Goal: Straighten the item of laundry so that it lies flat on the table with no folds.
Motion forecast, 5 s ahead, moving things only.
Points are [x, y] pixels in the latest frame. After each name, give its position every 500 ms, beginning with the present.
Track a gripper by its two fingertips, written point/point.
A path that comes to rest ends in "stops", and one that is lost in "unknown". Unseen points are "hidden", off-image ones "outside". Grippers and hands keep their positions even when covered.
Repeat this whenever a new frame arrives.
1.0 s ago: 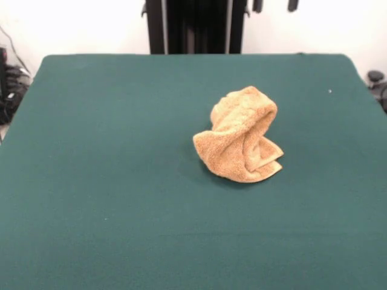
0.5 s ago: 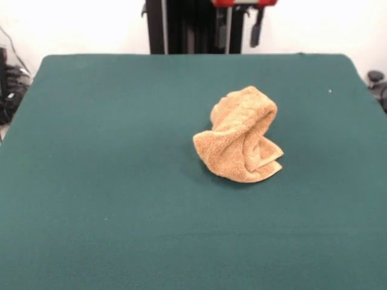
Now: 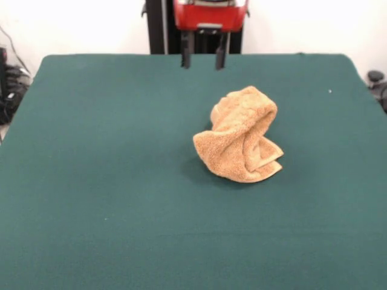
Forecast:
gripper: [212, 70]/[188, 69] [194, 98]/[168, 97] [200, 113]/[173, 113] [219, 124]/[192, 125] [235, 133]/[208, 136] [256, 140]/[230, 144] [268, 144]/[243, 150] [282, 147]/[258, 153] [285, 149]/[261, 155] [286, 149]/[263, 155] [287, 152]/[264, 158]

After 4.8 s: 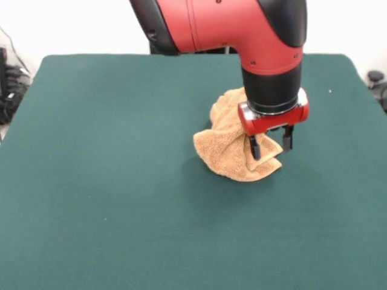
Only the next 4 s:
orange towel: [238, 135] [238, 135] [238, 135] [238, 133] [230, 124] [224, 118] [221, 118] [219, 118] [218, 118]
gripper: [286, 151]/[263, 157] [288, 152]/[265, 158] [289, 153]/[266, 159] [289, 150]/[267, 156] [281, 139]/[260, 146] [273, 131]/[252, 138] [262, 132]/[256, 134] [251, 126]/[251, 126] [249, 123]/[249, 123]

